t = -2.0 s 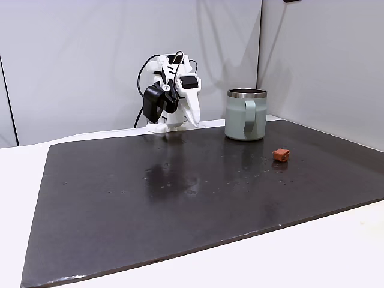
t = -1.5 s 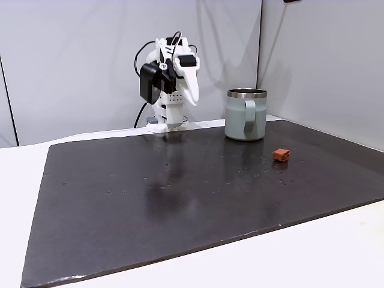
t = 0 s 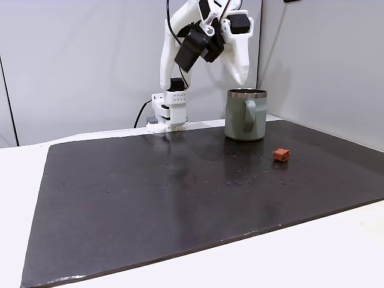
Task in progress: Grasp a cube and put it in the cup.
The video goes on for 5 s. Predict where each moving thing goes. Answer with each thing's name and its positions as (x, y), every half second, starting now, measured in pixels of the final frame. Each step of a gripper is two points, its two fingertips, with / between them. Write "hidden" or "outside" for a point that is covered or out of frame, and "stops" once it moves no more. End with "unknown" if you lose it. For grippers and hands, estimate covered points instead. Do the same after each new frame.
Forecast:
gripper: (246, 85)/(246, 85) (269, 88)/(269, 88) (281, 103)/(281, 103) (287, 115)/(287, 115) (286, 120)/(287, 120) (277, 128)/(292, 128) (275, 135)/(292, 137) (272, 148)/(288, 152) (271, 155)/(287, 161) (273, 158)/(288, 163) (273, 160)/(282, 163)

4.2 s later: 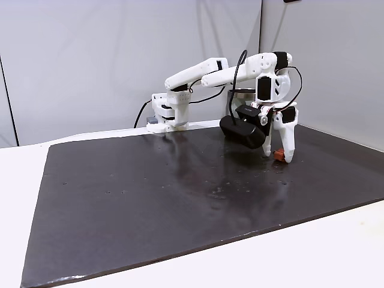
small red-orange cube: (281, 155) (280, 155) (277, 154) (274, 152) (281, 113) (279, 74) (270, 63) (258, 60) (246, 69) (244, 77) hidden
gripper: (272, 158)/(287, 163) (273, 159)/(288, 164) (273, 159)/(279, 162) (274, 156)/(280, 158) (282, 119)/(288, 118) (279, 82)/(285, 79) (269, 64)/(275, 61) (257, 65)/(263, 62) (243, 76)/(249, 75) (240, 81)/(247, 80) (241, 84)/(258, 82)

